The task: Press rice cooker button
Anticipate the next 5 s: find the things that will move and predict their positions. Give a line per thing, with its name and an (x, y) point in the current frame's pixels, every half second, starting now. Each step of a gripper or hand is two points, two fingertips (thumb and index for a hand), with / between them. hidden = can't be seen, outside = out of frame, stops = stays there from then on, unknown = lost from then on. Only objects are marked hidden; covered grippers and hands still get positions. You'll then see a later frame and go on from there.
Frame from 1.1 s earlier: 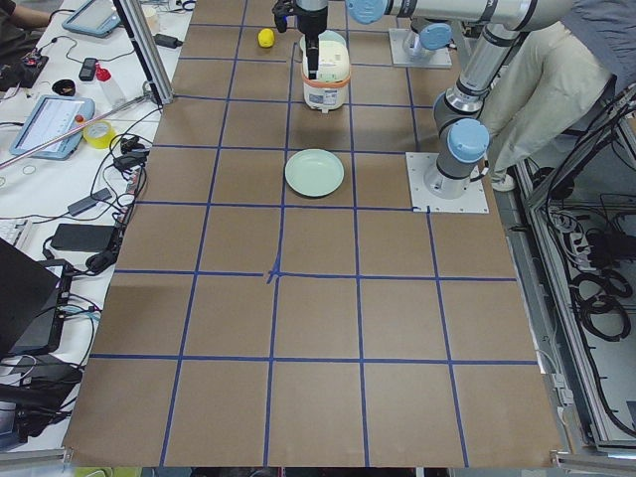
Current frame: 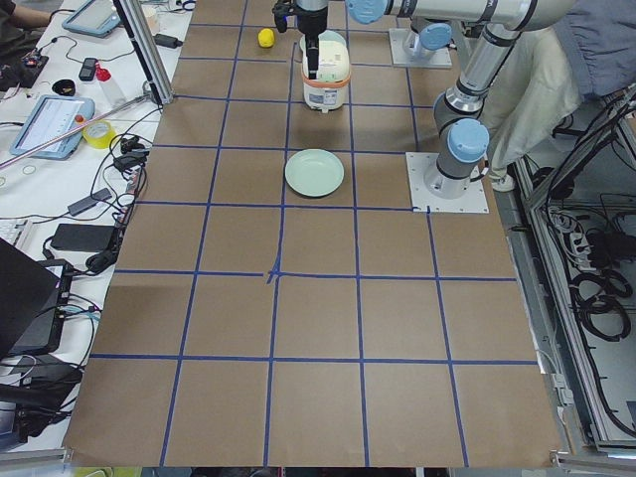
right gripper: outside outside (324, 20)/(324, 18) (325, 25)/(325, 23) (327, 33)/(327, 31) (329, 40)/(329, 38) (329, 43)/(329, 41) (329, 44)/(329, 42) (328, 37)/(328, 35) (327, 26)/(327, 24) outside
hand on the left: outside outside (578, 41)/(582, 48) (588, 56)/(591, 64) (607, 83)/(606, 95) (618, 100)/(616, 114) outside outside outside outside outside
hand on the right: outside outside (607, 17)/(613, 30) (605, 29)/(606, 41) (600, 51)/(593, 63) (597, 65)/(585, 77) outside outside outside outside outside

